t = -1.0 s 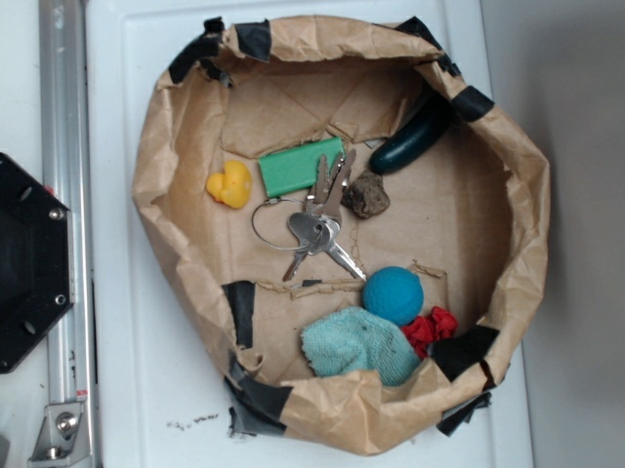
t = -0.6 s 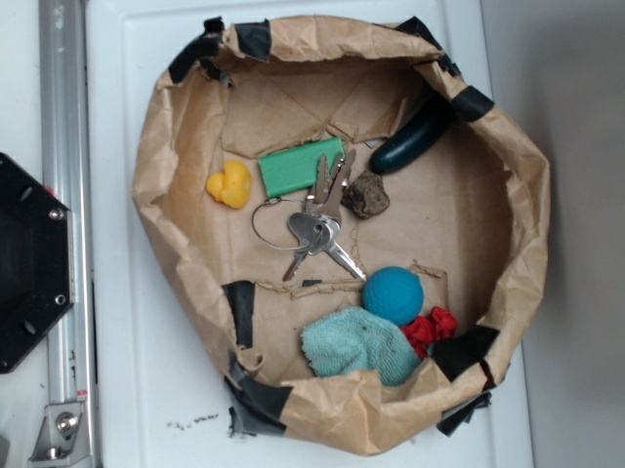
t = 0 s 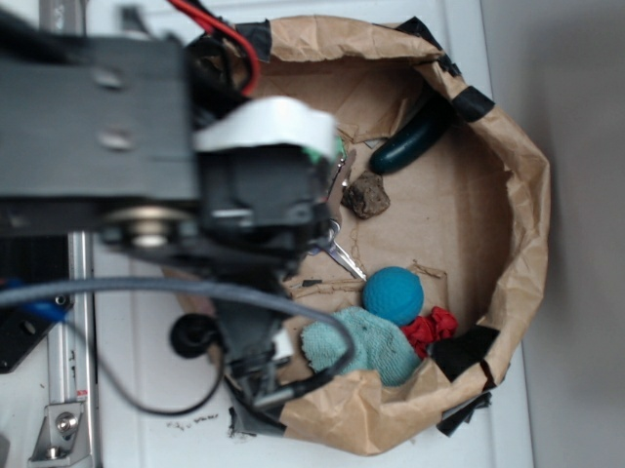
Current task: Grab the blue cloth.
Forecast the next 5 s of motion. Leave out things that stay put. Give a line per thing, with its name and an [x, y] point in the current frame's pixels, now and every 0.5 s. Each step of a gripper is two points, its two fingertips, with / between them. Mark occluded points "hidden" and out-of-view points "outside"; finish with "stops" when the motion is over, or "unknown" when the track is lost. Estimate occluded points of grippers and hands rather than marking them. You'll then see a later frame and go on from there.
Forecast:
light blue cloth: [358, 348] [358, 348] [358, 348] [358, 348] [358, 348] [358, 348] [362, 356] [359, 331] [355, 305] [365, 228] [369, 230]
blue ball: [393, 296] [393, 296] [393, 296] [393, 296] [393, 296] [393, 296] hidden hidden [409, 271] [412, 244] [411, 234]
robot's right gripper: [220, 200]/[258, 315] [299, 237]/[331, 331] [353, 275]/[371, 369] [331, 207]/[353, 298] [348, 185]/[370, 271] [343, 293]/[351, 386] [372, 313]/[373, 400] [378, 313]/[381, 358] [354, 270]/[357, 294] [311, 141]/[319, 165] [332, 180]/[341, 232]

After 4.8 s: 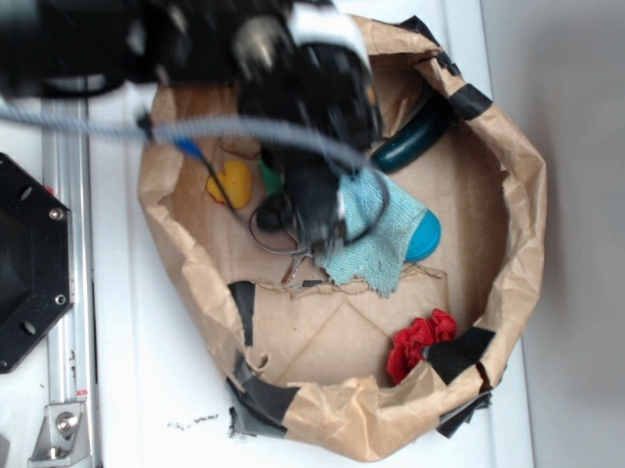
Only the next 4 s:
light blue cloth: [369, 230] [369, 230] [369, 230] [367, 234] [365, 237] [362, 238] [351, 246] [366, 227] [376, 216]
blue ball: [411, 234] [411, 234] [411, 234] [411, 234] [411, 234] [409, 235] [400, 235] [414, 210] [422, 195]
robot's right gripper: [326, 161]/[335, 194] [337, 163]/[346, 245] [294, 85]/[306, 194] [359, 150]/[359, 244] [377, 170]/[376, 247] [369, 189]/[370, 224] [355, 198]/[356, 223] [352, 196]/[354, 223] [386, 157]/[389, 193]

